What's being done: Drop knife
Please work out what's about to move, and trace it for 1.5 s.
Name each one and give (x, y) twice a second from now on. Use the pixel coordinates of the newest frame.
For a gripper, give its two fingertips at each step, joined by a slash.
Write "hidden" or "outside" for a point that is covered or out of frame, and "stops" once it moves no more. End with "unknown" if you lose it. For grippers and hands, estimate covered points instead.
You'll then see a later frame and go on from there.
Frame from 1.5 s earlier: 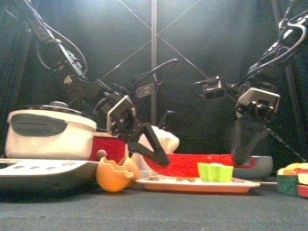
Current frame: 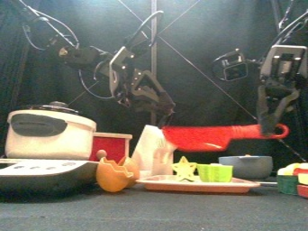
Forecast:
red toy knife: (219, 137) (243, 141) (266, 145) (277, 156)
left gripper: (174, 105)/(171, 114) (167, 91)/(165, 100) (161, 76)/(159, 86) (160, 84)/(158, 92)
right gripper: (267, 135)/(263, 132) (282, 122)/(277, 118) (296, 109)/(292, 105) outside

